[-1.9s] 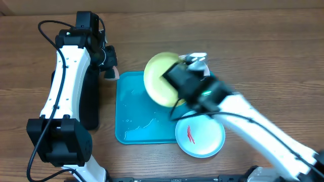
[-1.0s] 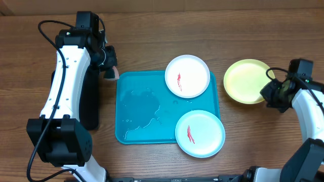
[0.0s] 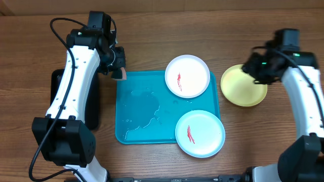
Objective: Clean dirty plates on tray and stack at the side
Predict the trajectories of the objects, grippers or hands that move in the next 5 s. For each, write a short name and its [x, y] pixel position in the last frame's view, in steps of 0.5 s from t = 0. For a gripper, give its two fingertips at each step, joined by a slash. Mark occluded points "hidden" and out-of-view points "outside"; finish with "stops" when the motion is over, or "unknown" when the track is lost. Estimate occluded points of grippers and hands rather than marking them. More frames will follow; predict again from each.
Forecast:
white plate: [187, 76] [187, 76] [180, 82] [149, 98] [142, 99] stops
pink and green sponge: [119, 74] [119, 74] [119, 74] [119, 74] [119, 75] [128, 88] [133, 99] [137, 104] [143, 105] [149, 106] [149, 106]
robot's left gripper: [118, 66]/[119, 66] [118, 66]/[119, 66] [118, 66]/[119, 66] [118, 66]/[118, 66] [119, 67]/[119, 67] [135, 80]/[135, 80] [133, 95]/[133, 95] [150, 101]/[150, 101] [122, 102]/[122, 102] [153, 97]/[153, 97] [126, 94]/[126, 94]
robot's right gripper: [240, 69]/[249, 74] [210, 76]/[219, 78] [202, 83]/[202, 83] [167, 102]/[170, 103] [166, 94]/[167, 94] stops

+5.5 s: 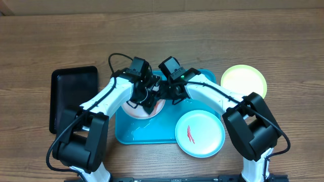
white plate: [143, 98] [144, 95] [144, 95] [144, 95] [143, 97] [149, 95] [161, 89] [159, 93] [148, 101] [146, 103] [153, 97]
pink and green sponge: [150, 106] [148, 96] [141, 98] [135, 99] [139, 88] [140, 73] [128, 65] [123, 61] stops
robot's left gripper: [155, 103]/[155, 103] [132, 92]/[132, 92] [158, 103]/[158, 103] [133, 85]/[133, 85] [148, 99]/[148, 99] [124, 53]/[125, 53] [123, 58]/[123, 58] stops
robot's right gripper: [167, 95]/[167, 95] [168, 94]/[168, 94] [168, 94]/[168, 94] [168, 94]/[168, 94] [167, 95]/[167, 95] [166, 99]/[166, 99] [182, 87]/[182, 87] [178, 86]/[178, 86] [170, 101]/[171, 101] [167, 105]/[167, 105] [182, 93]/[182, 93]

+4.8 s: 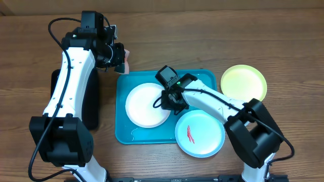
white plate: [148, 105] [163, 80] [171, 65] [174, 68] [192, 73] [216, 79] [239, 84] [244, 85] stops
light blue plate: [200, 133] [200, 133] [200, 133] [200, 133] [200, 133] [200, 133] [200, 133] [200, 133] [200, 133] [200, 133] [197, 127]
pink and green sponge: [123, 62] [123, 63] [123, 64] [123, 64] [123, 64] [123, 64] [123, 64] [127, 64] [132, 64] stops
robot's left gripper: [122, 60]/[123, 60] [122, 61]/[123, 61] [122, 61]/[123, 61] [122, 61]/[123, 61] [122, 61]/[123, 61] [122, 61]/[123, 61] [122, 61]/[123, 61] [129, 62]/[129, 62] stops
robot's right gripper: [174, 105]/[174, 105] [197, 76]/[197, 76] [193, 69]/[194, 69] [193, 79]/[193, 79] [240, 74]/[240, 74] [269, 99]/[270, 100] [247, 96]/[254, 102] [231, 117]/[237, 121] [234, 118]/[240, 122] [223, 124]/[232, 127] [223, 126]/[228, 127]

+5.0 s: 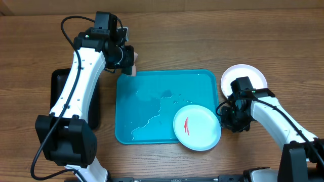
light blue plate: [197, 127] [193, 126] [190, 125] [183, 124] [172, 104] [163, 101] [160, 102] [160, 102] [159, 103] [158, 105] [157, 105]
pink and green sponge: [130, 64] [130, 64] [130, 64] [130, 64] [130, 64] [137, 75] [146, 90] [154, 105] [149, 104] [146, 104] [149, 107]
robot's left gripper: [130, 62]/[130, 62] [130, 62]/[130, 62] [130, 62]/[130, 62] [130, 62]/[130, 62] [130, 62]/[130, 62] [136, 68]/[136, 68] [150, 97]/[150, 97] [157, 103]/[157, 103] [143, 84]/[144, 84] [154, 108]/[154, 108] [137, 93]/[137, 93]
robot's right gripper: [223, 126]/[228, 127] [218, 129]/[222, 130] [214, 127]/[220, 129] [207, 131]/[208, 131] [195, 106]/[195, 106] [184, 108]/[184, 108] [183, 105]/[183, 105] [184, 105]/[184, 105] [183, 104]/[183, 104] [181, 107]/[181, 107] [179, 106]/[179, 106]

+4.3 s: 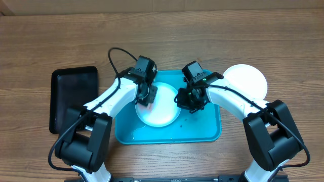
light blue plate: [158, 104] [157, 105] [157, 106] [152, 106] [150, 111] [149, 109] [150, 113] [150, 106] stops
pink and green sponge: [145, 103] [148, 106] [150, 109] [145, 103] [150, 111] [144, 105] [141, 116] [151, 106] [136, 93] [136, 86] [135, 78]
robot's left gripper: [148, 97]/[149, 97] [148, 97]/[148, 97] [149, 105]/[149, 105] [147, 93]/[147, 93] [149, 112]/[149, 112] [145, 96]/[145, 96] [144, 117]/[144, 117] [151, 100]/[151, 100] [133, 78]/[133, 78] [136, 66]/[136, 66] [136, 67]/[137, 67]
robot's right gripper: [182, 106]/[182, 106] [180, 106]/[180, 106] [180, 107]/[180, 107] [175, 108]/[175, 108] [174, 109]/[174, 109] [174, 108]/[174, 108] [174, 109]/[174, 109] [174, 107]/[174, 107] [173, 107]/[174, 107] [170, 105]/[173, 106] [170, 110]/[170, 110]

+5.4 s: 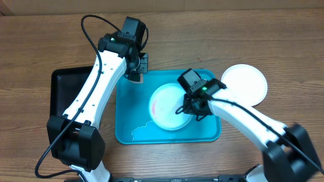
light blue plate: [173, 107] [190, 93] [195, 75] [193, 74] [210, 78] [242, 71] [247, 82] [244, 85] stops
pink and green sponge: [135, 77] [138, 76] [139, 75] [139, 76] [140, 76] [140, 76] [140, 77] [131, 81] [94, 93] [86, 101] [88, 100]
robot's left gripper: [137, 69]/[137, 69] [139, 68]/[140, 68] [140, 66]/[140, 66] [140, 67]/[140, 67] [142, 68]/[142, 68] [142, 68]/[142, 68] [142, 68]/[142, 68] [136, 74]/[136, 74] [90, 83]/[90, 83] [75, 99]/[88, 94] [84, 87]/[102, 82]
robot's right gripper: [195, 109]/[195, 109] [213, 95]/[214, 95] [218, 81]/[218, 81] [218, 79]/[218, 79] [222, 87]/[222, 87] [270, 85]/[270, 85] [266, 96]/[268, 96] [258, 90]/[267, 97] [237, 77]/[250, 83] [228, 79]/[241, 83] [224, 90]/[238, 94]

